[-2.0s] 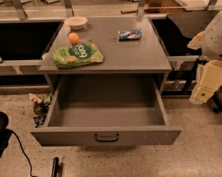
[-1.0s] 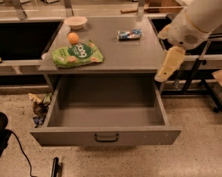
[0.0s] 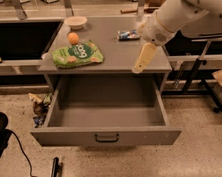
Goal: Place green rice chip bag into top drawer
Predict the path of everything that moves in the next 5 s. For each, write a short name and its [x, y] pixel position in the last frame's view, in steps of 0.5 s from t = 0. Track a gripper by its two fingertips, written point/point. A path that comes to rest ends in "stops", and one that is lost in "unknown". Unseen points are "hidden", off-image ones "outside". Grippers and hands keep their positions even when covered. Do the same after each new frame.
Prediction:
robot gripper: [136, 71]/[137, 31] [121, 65]/[120, 27] [109, 62]/[108, 25] [99, 62]/[97, 26] [92, 62]/[88, 27] [88, 63]/[85, 29] [85, 64]/[82, 30] [82, 64]/[79, 31] [77, 65]/[73, 33] [73, 67]/[70, 36] [71, 68]/[68, 38]

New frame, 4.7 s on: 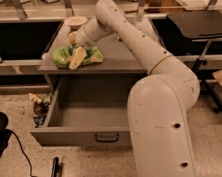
green rice chip bag: [78, 55] [78, 55] [78, 55] [75, 55] [75, 54] [80, 45] [82, 40] [80, 43] [75, 47] [71, 61] [69, 68]
robot gripper: [72, 68]/[69, 37] [70, 69]/[68, 38] [68, 68]/[65, 43] [65, 64]/[64, 46] [65, 57]/[66, 45] [71, 47]/[71, 37] [71, 42]/[73, 32] [70, 44]/[71, 34] [65, 48]/[67, 37] [60, 63]/[63, 50] [57, 70]/[60, 57]

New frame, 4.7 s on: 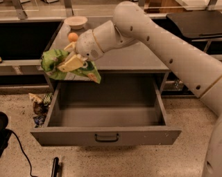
green rice chip bag: [70, 66] [68, 68] [73, 77] [82, 89] [91, 101] [102, 110] [108, 111] [114, 109] [122, 107] [128, 105] [130, 104]
robot gripper: [58, 68]/[61, 55] [57, 71]/[60, 57] [62, 78]/[65, 66] [70, 89]/[73, 78] [78, 100]/[82, 90] [89, 109]/[93, 99] [95, 109]/[100, 100] [101, 106]/[105, 98] [109, 103]/[114, 96] [116, 100]/[120, 94] [119, 99]/[122, 93]

